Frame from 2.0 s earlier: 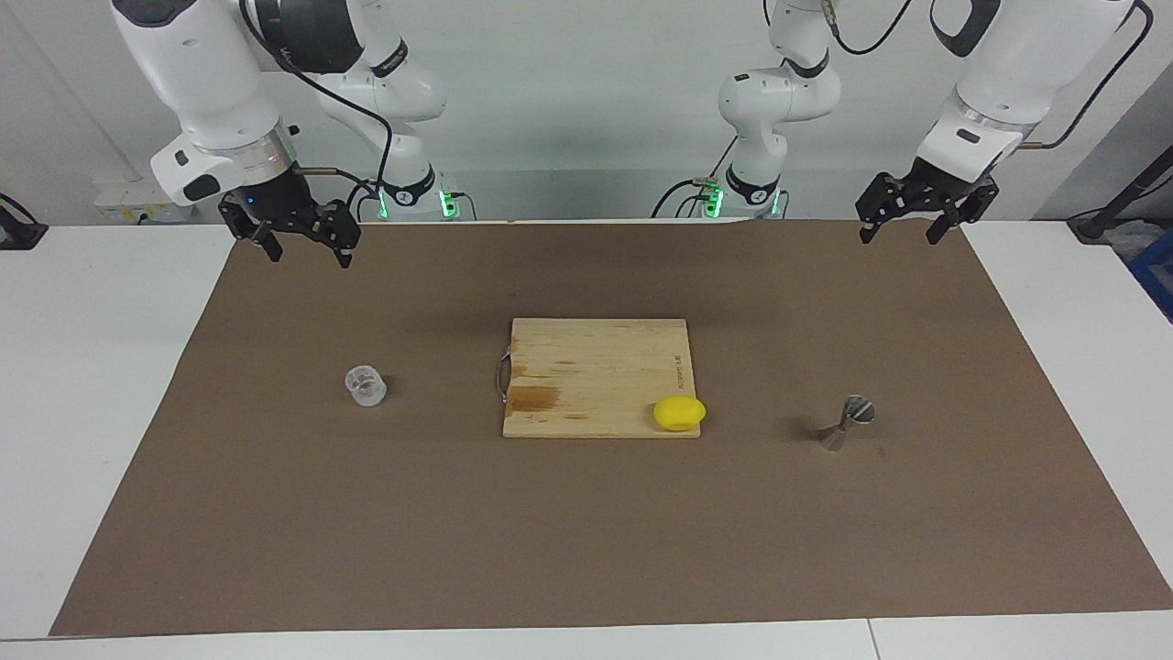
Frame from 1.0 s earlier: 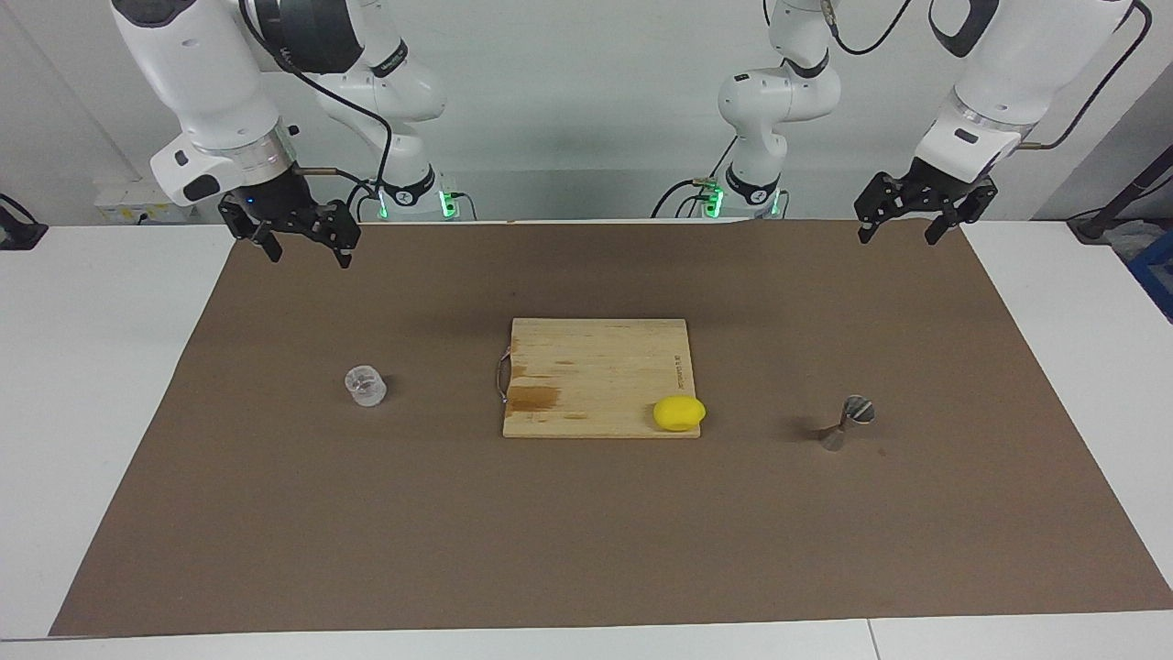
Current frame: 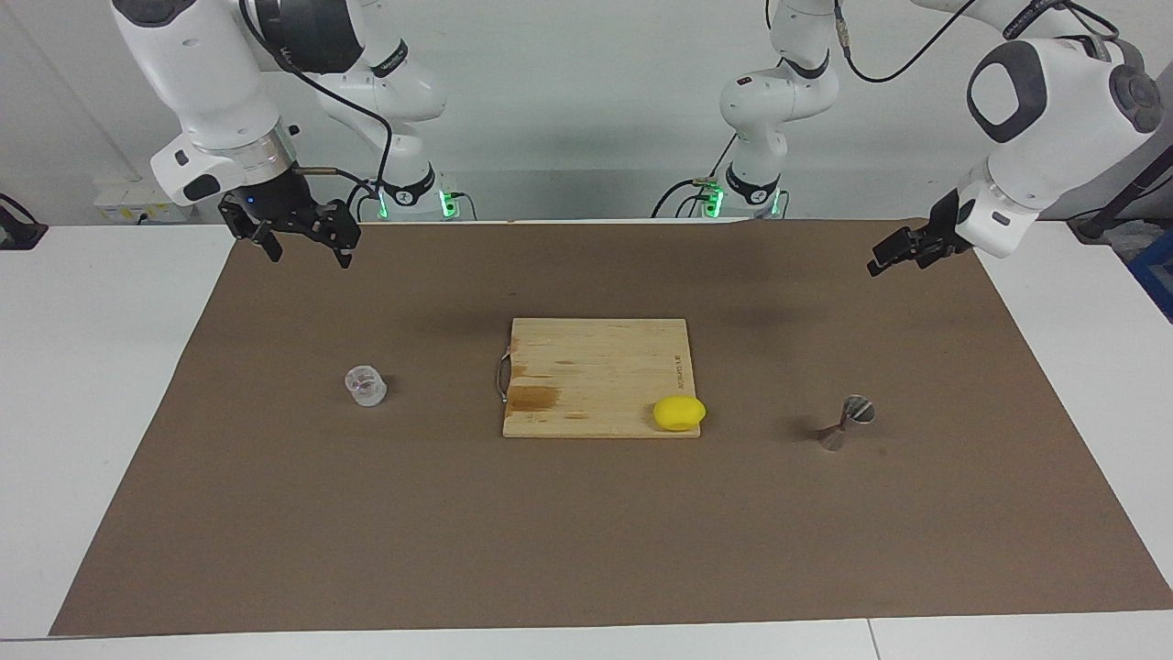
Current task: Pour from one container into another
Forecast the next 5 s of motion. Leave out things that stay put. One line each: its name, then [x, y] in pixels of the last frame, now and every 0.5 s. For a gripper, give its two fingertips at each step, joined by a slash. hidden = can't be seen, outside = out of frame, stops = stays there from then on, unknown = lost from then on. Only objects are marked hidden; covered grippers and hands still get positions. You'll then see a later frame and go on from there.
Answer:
metal jigger: [847, 422] [847, 422] [847, 422] [847, 422] [847, 422] [847, 422] [847, 422] [847, 422] [845, 424] [793, 418] [678, 398]
robot's left gripper: [874, 271]/[919, 263] [877, 308]/[883, 279] [914, 355]/[877, 315] [891, 382]/[854, 338] [896, 404]/[856, 360] [895, 425]/[852, 383] [888, 432]/[844, 390] [879, 432]/[842, 397] [869, 428]/[846, 406] [830, 421]/[808, 395] [680, 394]/[669, 365]

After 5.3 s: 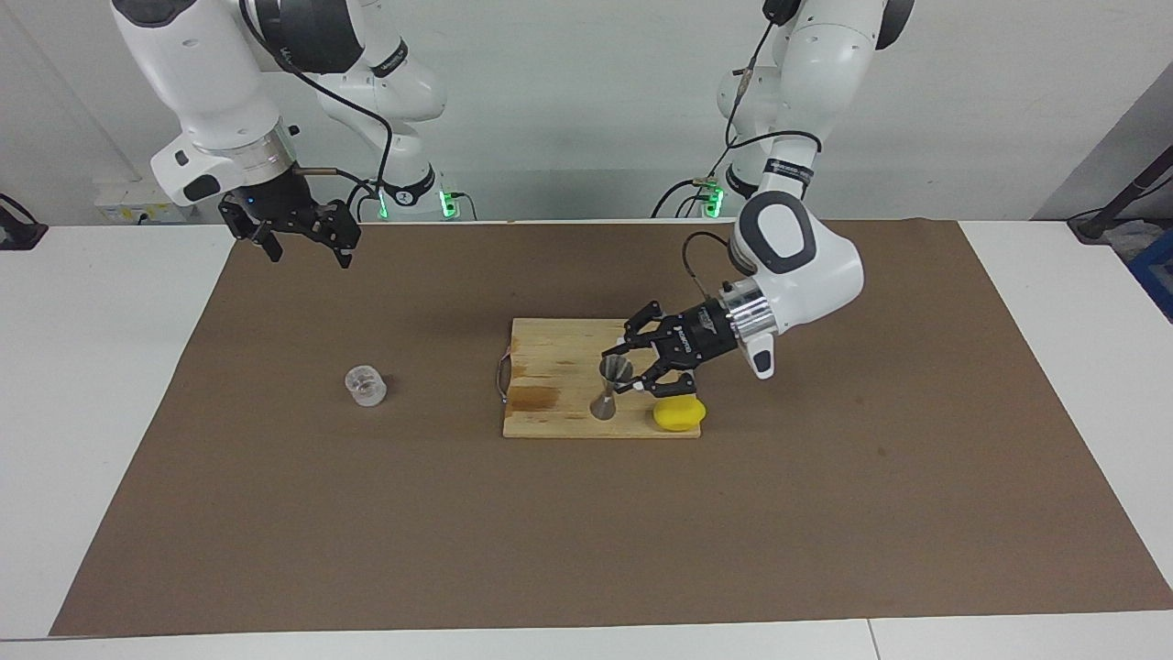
metal jigger: [610, 387] [550, 376] stops
robot's left gripper: [618, 390]/[606, 361] [550, 378]/[540, 352] [552, 387]/[542, 362] [549, 385]/[539, 360] [550, 385]/[540, 360] [554, 389]/[541, 355] [560, 390]/[541, 342] [613, 372]/[593, 324] [708, 402]/[686, 361] [790, 417]/[781, 380] [819, 391]/[841, 361]
robot's right gripper: [280, 256]/[345, 262] [280, 256]/[344, 262] [281, 249]/[345, 256] [292, 256]/[338, 268] [264, 287]/[302, 314] [275, 316]/[293, 354] [295, 344]/[304, 385] [318, 362]/[320, 403] [333, 368]/[334, 410] [346, 369]/[347, 410] [356, 373]/[354, 415]

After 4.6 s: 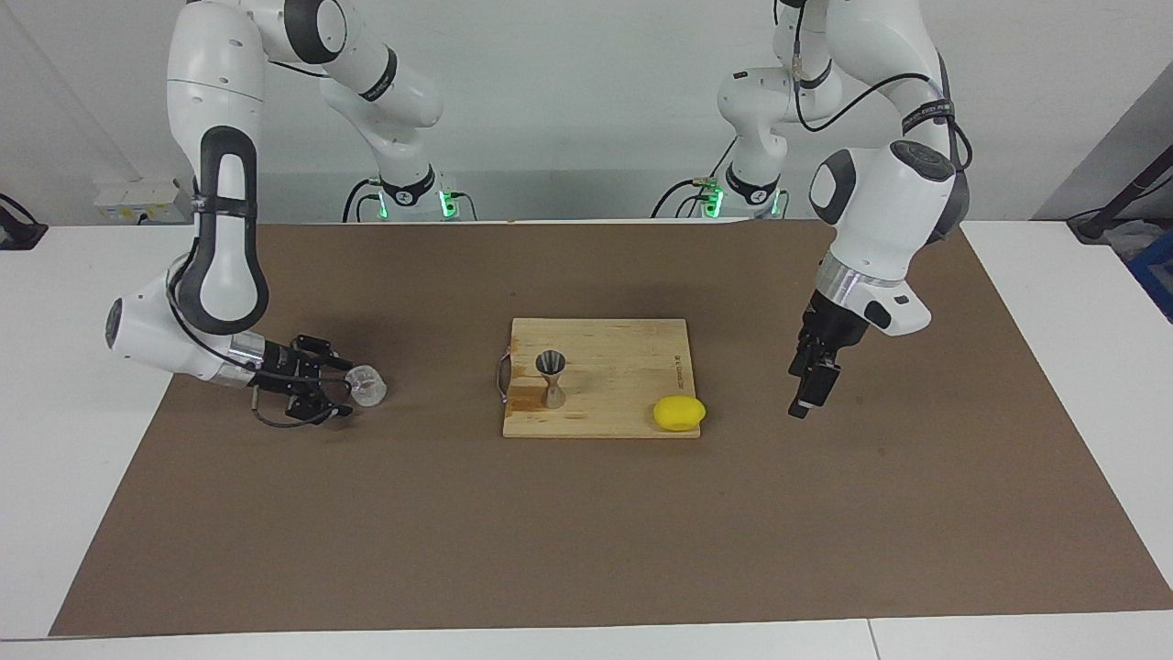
small clear cup: [367, 385] [367, 385] [367, 385] [367, 385] [391, 379] [460, 366] [511, 363] [517, 370] stops
robot's left gripper: [799, 413]/[797, 376] [814, 378]/[848, 354] [827, 345]/[880, 339] [860, 284]/[917, 283] [867, 240]/[927, 239] stops
robot's right gripper: [350, 369]/[350, 411] [365, 375]/[362, 417] [376, 374]/[374, 413] [378, 382]/[378, 405] [402, 377]/[402, 401] [467, 367]/[473, 390] [509, 366]/[517, 390] [509, 374]/[518, 398] [519, 363]/[532, 386] stops

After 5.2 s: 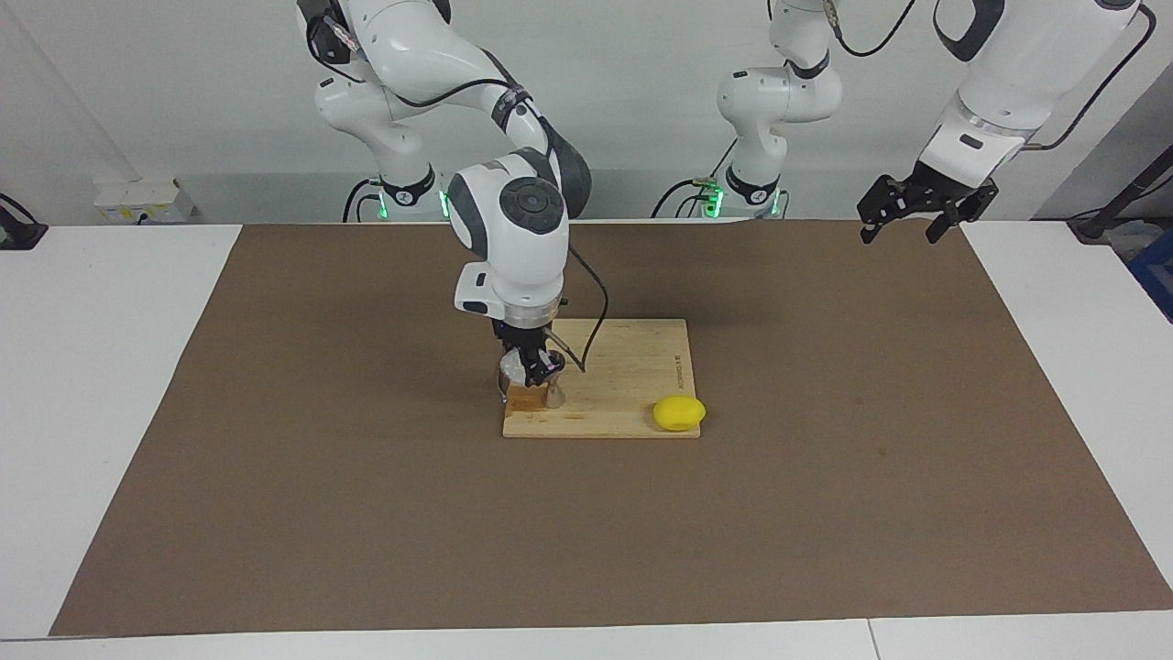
small clear cup: [520, 367] [522, 367] [521, 367] [515, 368] [508, 367] [482, 371] [433, 379] [393, 379] [364, 380] stops
robot's right gripper: [513, 362]/[530, 382] [514, 361]/[531, 382] [512, 361]/[530, 382] [509, 362]/[524, 384] [505, 363]/[517, 386] [479, 373]/[487, 397] [438, 379]/[443, 403] [401, 378]/[404, 401] [375, 376]/[376, 398] [363, 375]/[362, 408] [327, 362]/[328, 402]

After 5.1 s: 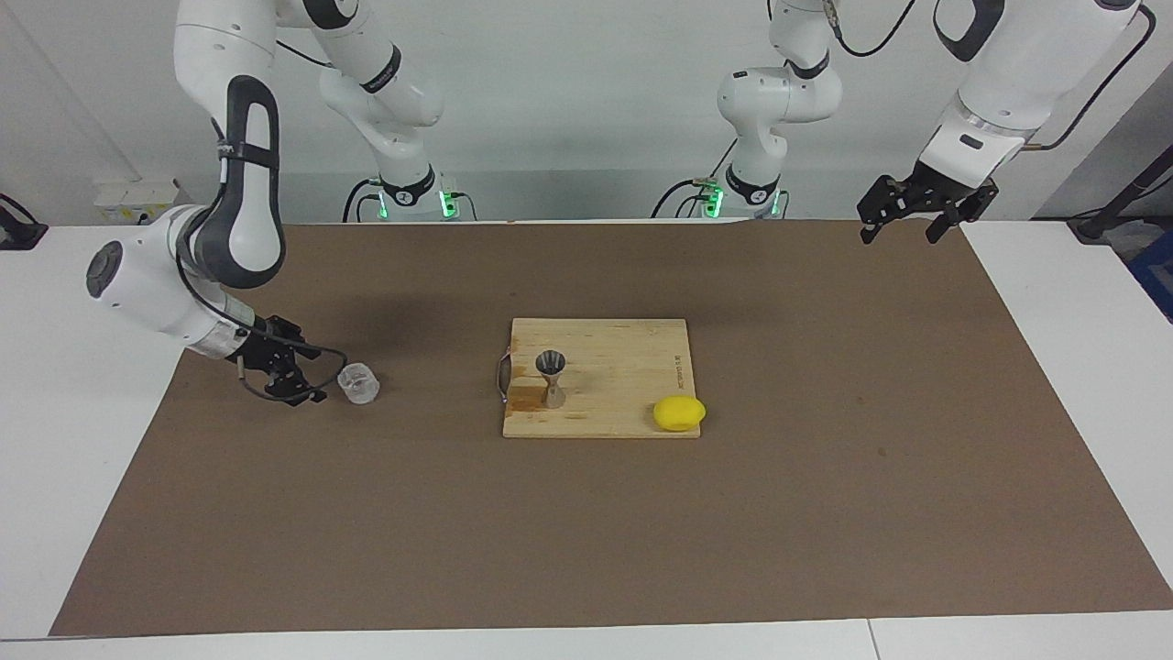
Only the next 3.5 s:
robot's right gripper: [317, 358]/[323, 397] [332, 337]/[358, 369] [357, 330]/[406, 346] [327, 279]/[387, 292] [308, 257]/[371, 267] [314, 250]/[376, 259] [312, 239]/[374, 247] [306, 247]/[371, 251]

